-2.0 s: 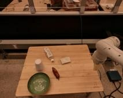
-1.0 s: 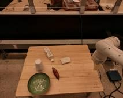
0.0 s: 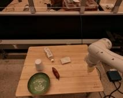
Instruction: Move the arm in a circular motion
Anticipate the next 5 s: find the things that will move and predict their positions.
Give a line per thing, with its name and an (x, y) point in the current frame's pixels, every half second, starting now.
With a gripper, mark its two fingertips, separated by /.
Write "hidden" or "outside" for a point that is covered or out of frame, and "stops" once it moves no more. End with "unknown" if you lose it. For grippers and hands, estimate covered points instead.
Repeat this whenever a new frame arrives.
robot's right gripper: (89, 71)/(85, 59) (74, 72)/(69, 60) (64, 68)/(59, 58) (61, 58)/(56, 49) (68, 57)/(64, 48) (75, 61)/(72, 52) (81, 64)/(77, 55) (75, 65)/(71, 56) (68, 62)/(64, 53) (65, 57)/(61, 49) (72, 60)/(69, 51)

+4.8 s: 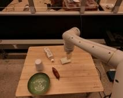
robot's right gripper: (69, 59)/(65, 50) (76, 61)/(73, 53) (81, 67)/(77, 57) (74, 66)/(70, 57) (66, 62)/(62, 54) (68, 56)/(64, 48) (73, 58)/(70, 50) (79, 63)/(75, 55) (76, 66)/(72, 57) (68, 61)/(64, 53) (70, 59)/(66, 51)

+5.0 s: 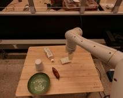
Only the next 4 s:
robot's right gripper: (70, 59)/(66, 51) (80, 62)/(75, 54) (80, 66)/(75, 57) (70, 65)/(65, 56) (67, 57)/(63, 50) (71, 54)/(67, 47) (79, 60)/(75, 52) (80, 64)/(76, 55) (77, 70)/(72, 61)

